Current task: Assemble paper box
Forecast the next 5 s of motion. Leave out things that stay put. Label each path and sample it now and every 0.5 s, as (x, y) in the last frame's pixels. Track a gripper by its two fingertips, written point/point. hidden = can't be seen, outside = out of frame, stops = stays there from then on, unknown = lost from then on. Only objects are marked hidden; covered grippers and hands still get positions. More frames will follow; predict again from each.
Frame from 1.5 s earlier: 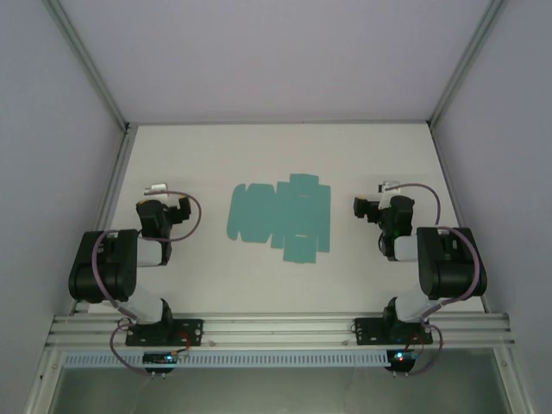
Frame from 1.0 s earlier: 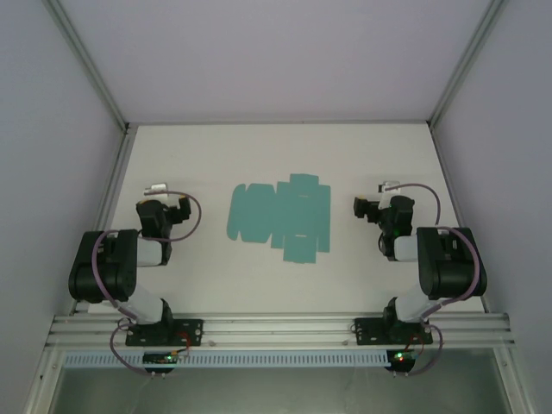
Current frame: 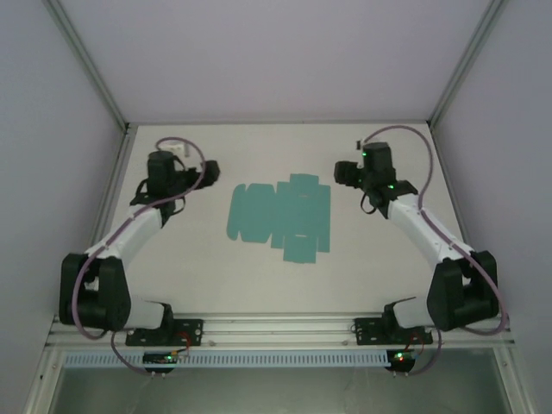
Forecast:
teal paper box blank: (283, 216) (283, 216) (283, 216) (283, 212) (292, 215) (289, 215) (284, 180) (287, 139) (287, 141) (286, 147) (282, 177)
robot's left gripper: (188, 168)/(214, 163) (221, 201)/(244, 192) (234, 203)/(251, 195) (237, 187)/(248, 179) (260, 181)/(270, 177) (257, 192)/(261, 191) (249, 168)/(250, 168) (233, 138)/(233, 138) (233, 141)/(233, 141) (231, 141)/(232, 141) (193, 173)/(216, 162)
robot's right gripper: (341, 167)/(363, 168) (323, 205)/(330, 205) (324, 205)/(330, 206) (325, 205)/(330, 206) (324, 205)/(330, 206) (324, 205)/(330, 206) (323, 178)/(346, 181) (334, 147)/(345, 142) (342, 138)/(343, 136) (340, 145)/(340, 144) (316, 173)/(316, 173)

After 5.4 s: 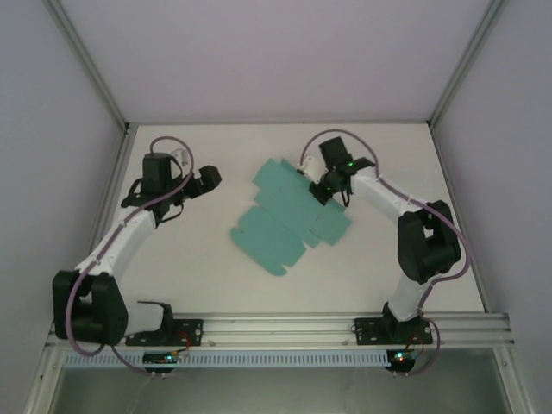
teal paper box blank: (287, 215) (284, 226) (282, 223) (280, 218) (281, 215) (282, 211) (283, 208) (283, 207) (281, 208) (281, 210) (282, 214)
robot's left gripper: (195, 184)/(218, 174) (243, 156)/(261, 148) (265, 176)/(276, 171) (272, 177)/(279, 171) (279, 169)/(285, 162) (216, 191)/(237, 182) (223, 201)/(244, 196) (249, 199)/(262, 198) (254, 200)/(264, 200) (237, 197)/(251, 199) (259, 202)/(264, 203)
robot's right gripper: (313, 188)/(314, 188) (295, 186)/(295, 186) (295, 182)/(295, 181) (295, 179)/(295, 179) (294, 177)/(295, 176) (307, 170)/(307, 169) (305, 173)/(305, 173) (305, 173)/(305, 172) (305, 174)/(305, 174) (300, 179)/(300, 179) (300, 179)/(300, 179)

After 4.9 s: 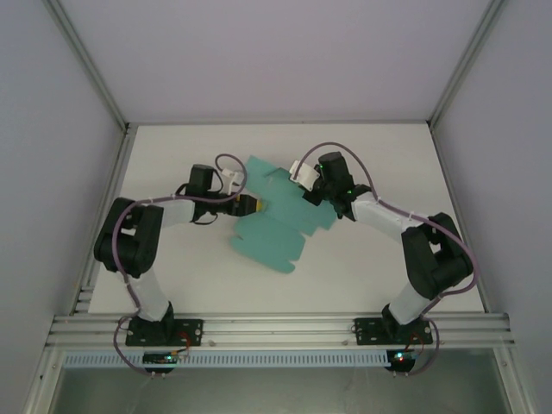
teal paper box blank: (281, 213) (283, 216) (285, 218) (287, 221) (288, 222) (289, 224) (292, 226) (293, 222) (293, 222) (291, 221) (290, 218)
robot's left gripper: (256, 203)/(263, 204) (265, 199)/(265, 199) (259, 201)/(259, 201) (226, 209)/(246, 198) (226, 180)/(250, 190) (246, 185)/(256, 194) (255, 194)/(255, 194) (272, 199)/(272, 199) (270, 207)/(275, 209) (227, 191)/(254, 198) (210, 196)/(235, 195)
robot's right gripper: (300, 179)/(300, 179) (301, 178)/(301, 178) (286, 197)/(286, 197) (292, 191)/(293, 191) (294, 189)/(294, 189) (294, 190)/(294, 189) (297, 189)/(297, 189) (296, 184)/(296, 183) (298, 187)/(298, 187) (291, 190)/(291, 190) (286, 183)/(286, 183)

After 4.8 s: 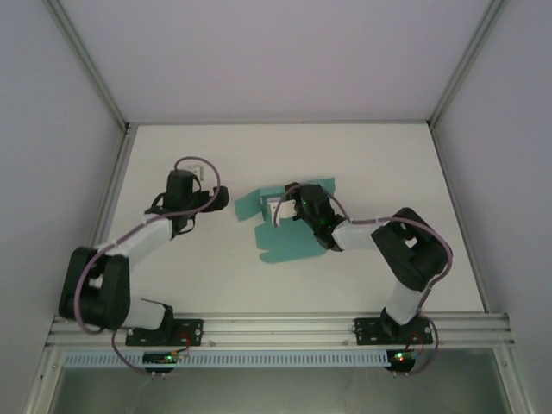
robot's left gripper: (197, 194)/(224, 191) (239, 196)/(261, 202) (253, 205)/(271, 213) (258, 198)/(272, 205) (257, 197)/(272, 204) (251, 190)/(264, 196) (258, 189)/(272, 196) (253, 201)/(265, 207) (243, 202)/(257, 209) (243, 196)/(257, 205) (257, 191)/(269, 200)

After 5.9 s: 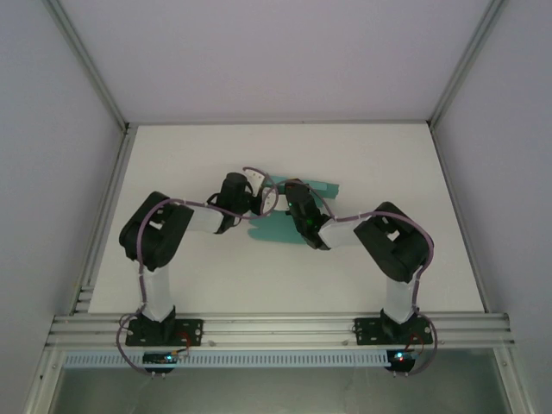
teal paper box blank: (290, 209) (289, 212) (288, 219) (289, 222) (291, 223) (291, 223) (293, 221) (276, 193) (279, 192) (277, 194) (277, 203)
robot's left gripper: (267, 189)/(273, 191) (268, 188)/(270, 188) (267, 194)/(268, 194) (272, 196)/(273, 196) (275, 197)/(276, 197) (276, 193)/(282, 196) (279, 191)/(280, 191) (257, 174)/(258, 174) (266, 178)/(267, 178) (262, 179)/(263, 178) (258, 188)/(259, 188)
robot's right gripper: (288, 181)/(288, 181) (290, 182)/(290, 180) (299, 205)/(315, 178) (286, 172)/(303, 159) (280, 193)/(291, 185) (280, 194)/(288, 189) (282, 191)/(294, 184) (317, 169)/(337, 157) (307, 178)/(312, 173) (303, 178)/(304, 178) (306, 180)/(317, 172)

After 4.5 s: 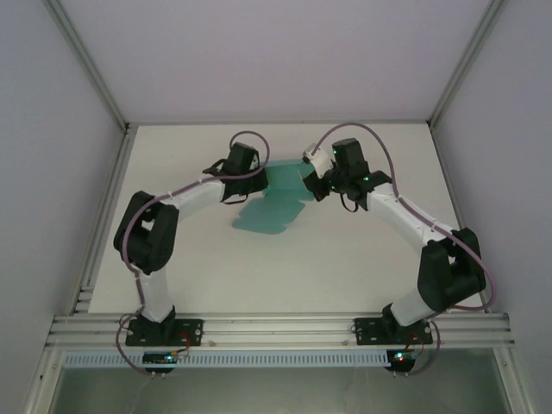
robot's left gripper: (262, 179)/(263, 179) (257, 189)/(258, 188) (255, 184)/(256, 184) (253, 188)/(254, 188) (249, 184)/(250, 184) (250, 186)/(251, 185) (251, 186)/(252, 185) (251, 185)/(252, 185) (250, 177)/(251, 177) (253, 183)/(254, 182) (251, 186)/(252, 186)
robot's right gripper: (303, 178)/(304, 178) (306, 180)/(318, 171) (304, 164)/(328, 151) (290, 173)/(313, 158) (310, 158)/(334, 145) (293, 172)/(316, 156) (279, 165)/(305, 152) (309, 163)/(338, 154) (319, 191)/(345, 181) (302, 183)/(326, 172) (292, 179)/(318, 165)

